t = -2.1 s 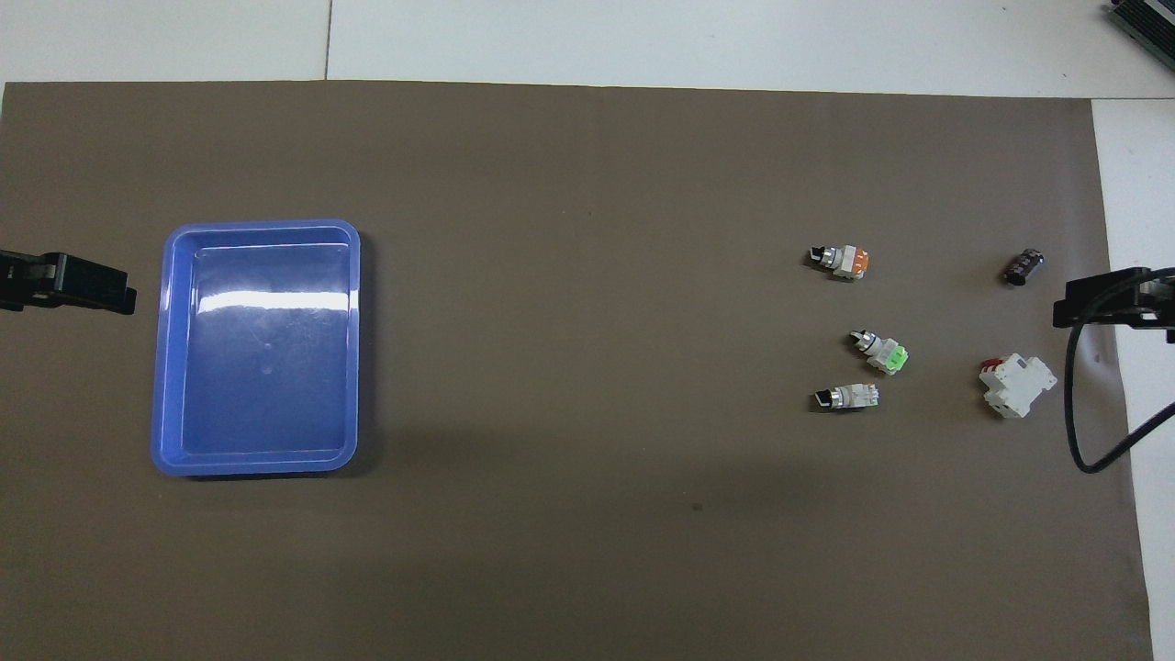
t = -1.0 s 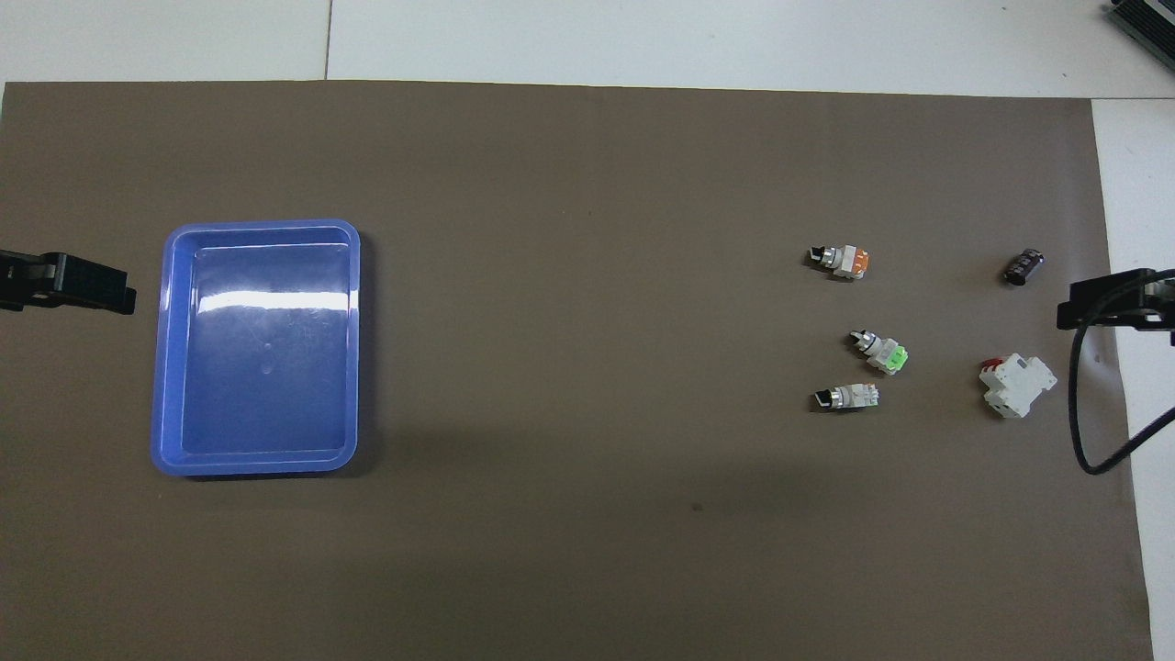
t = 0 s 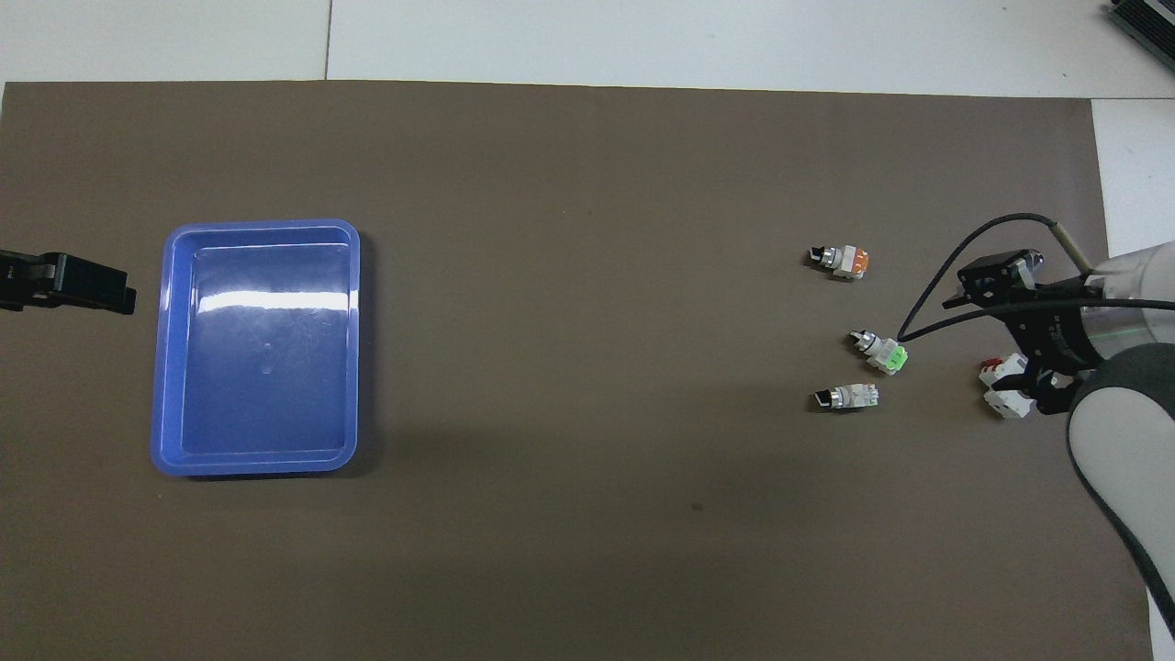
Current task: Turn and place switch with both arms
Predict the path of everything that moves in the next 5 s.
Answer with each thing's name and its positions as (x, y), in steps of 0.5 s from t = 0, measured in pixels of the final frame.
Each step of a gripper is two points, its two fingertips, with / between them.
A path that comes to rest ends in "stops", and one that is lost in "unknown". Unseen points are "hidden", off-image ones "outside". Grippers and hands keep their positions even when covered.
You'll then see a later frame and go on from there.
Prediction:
grey selector switch with black knob: (848, 397) (848, 397) (848, 397) (848, 397) (844, 397) (833, 395) (753, 342) (649, 293) (574, 285) (523, 295) (506, 301)
robot's left gripper: (122, 301)/(17, 298) (122, 301)/(17, 298) (122, 301)/(17, 298) (122, 301)/(17, 298) (122, 301)/(17, 298) (122, 301)/(17, 298) (122, 301)/(17, 299) (140, 304)/(36, 299) (302, 309)/(212, 318) (410, 306)/(333, 333) (440, 253)/(375, 310)
robot's right gripper: (999, 379)/(951, 304) (870, 392)/(848, 326) (856, 431)/(840, 367) (875, 428)/(862, 366) (858, 419)/(850, 382) (830, 399)/(824, 375) (750, 361)/(743, 332) (630, 309)/(630, 274) (566, 312)/(567, 277) (515, 320)/(517, 285) (504, 327)/(506, 291)

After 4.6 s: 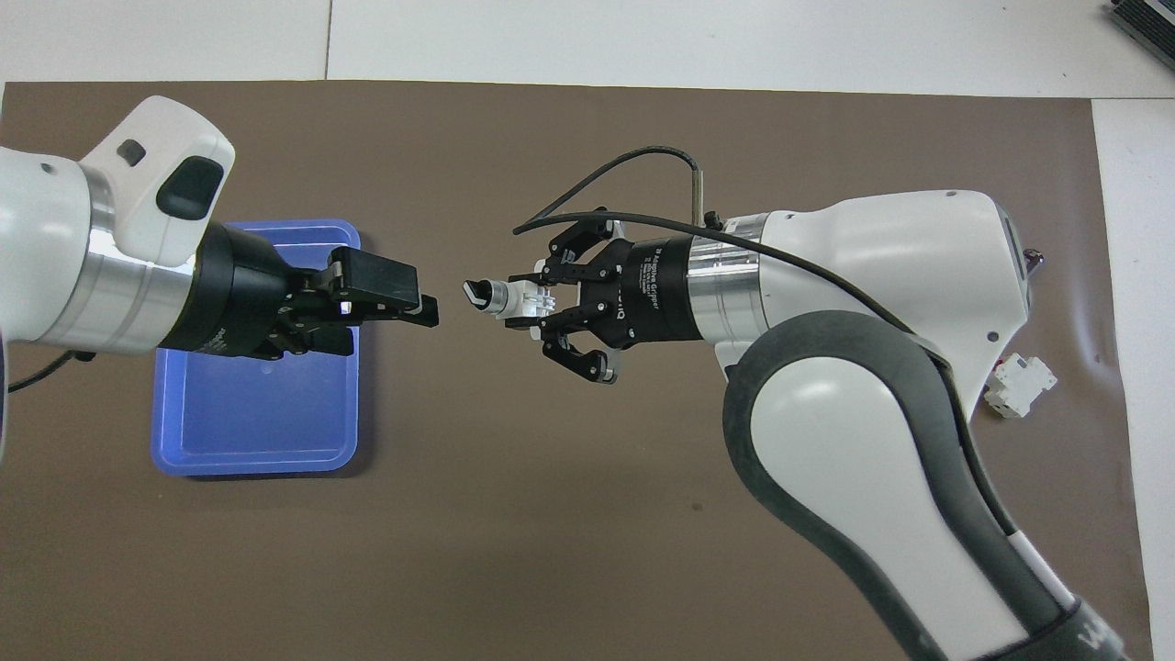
grey selector switch with black knob: (509, 299) (504, 301) (501, 303) (501, 303) (501, 303) (500, 304) (494, 308) (487, 312) (485, 312) (485, 312) (444, 296)
robot's left gripper: (434, 311)/(357, 342) (450, 236)/(391, 298) (480, 264)/(434, 312) (480, 271)/(446, 307) (468, 288)/(462, 295) (467, 290)/(459, 295) (459, 299)/(452, 297) (455, 306)/(449, 299) (449, 308)/(445, 298) (448, 308)/(444, 298) (405, 291)/(400, 282)
robot's right gripper: (507, 325)/(509, 290) (503, 327)/(505, 292) (502, 328)/(504, 293) (502, 328)/(504, 293) (503, 327)/(505, 292) (501, 330)/(503, 294) (493, 335)/(494, 300) (490, 337)/(491, 302) (486, 336)/(488, 301) (486, 336)/(487, 301) (531, 365)/(531, 267)

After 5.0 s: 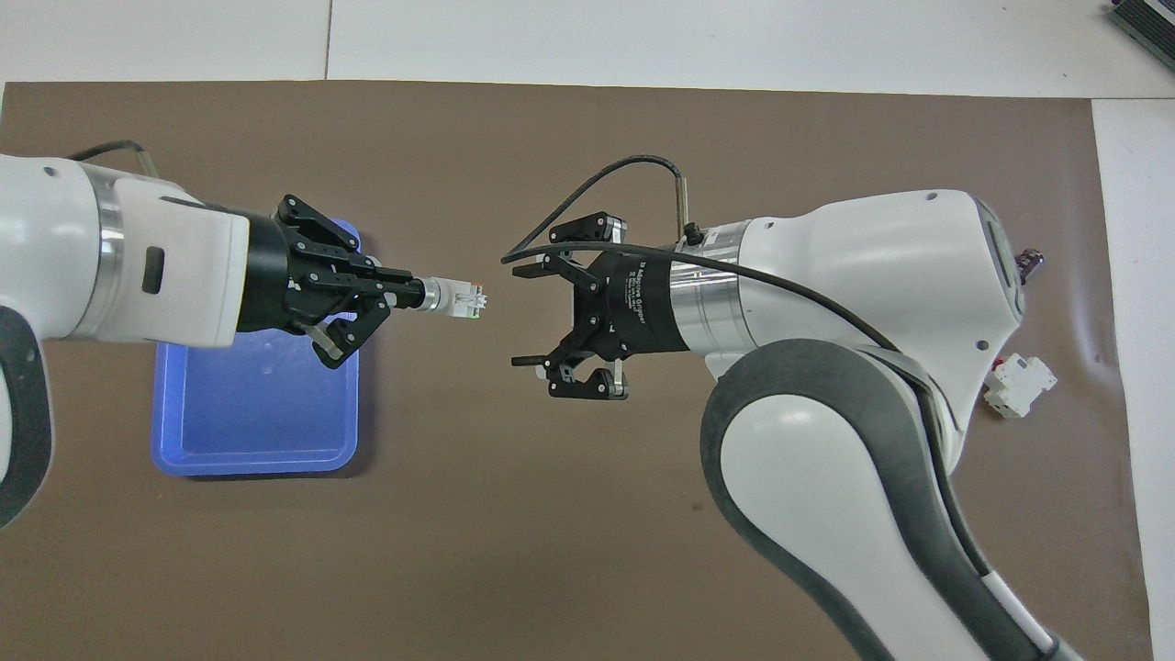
grey selector switch with black knob: (443, 296) (365, 323) (268, 348) (253, 368) (267, 391) stops
robot's left gripper: (404, 291)/(400, 282) (341, 325)/(337, 317) (223, 344)/(218, 337) (238, 366)/(235, 360) (255, 393)/(250, 380) (246, 398)/(203, 338) (245, 383)/(169, 350) (186, 308)/(90, 279) (152, 268)/(47, 244) (116, 263)/(8, 251) (120, 287)/(12, 275)
robot's right gripper: (534, 365)/(533, 266) (654, 332)/(616, 243) (860, 315)/(783, 268) (1078, 300)/(984, 275) (1142, 307)/(1040, 290) (1134, 328)/(1033, 312) stops

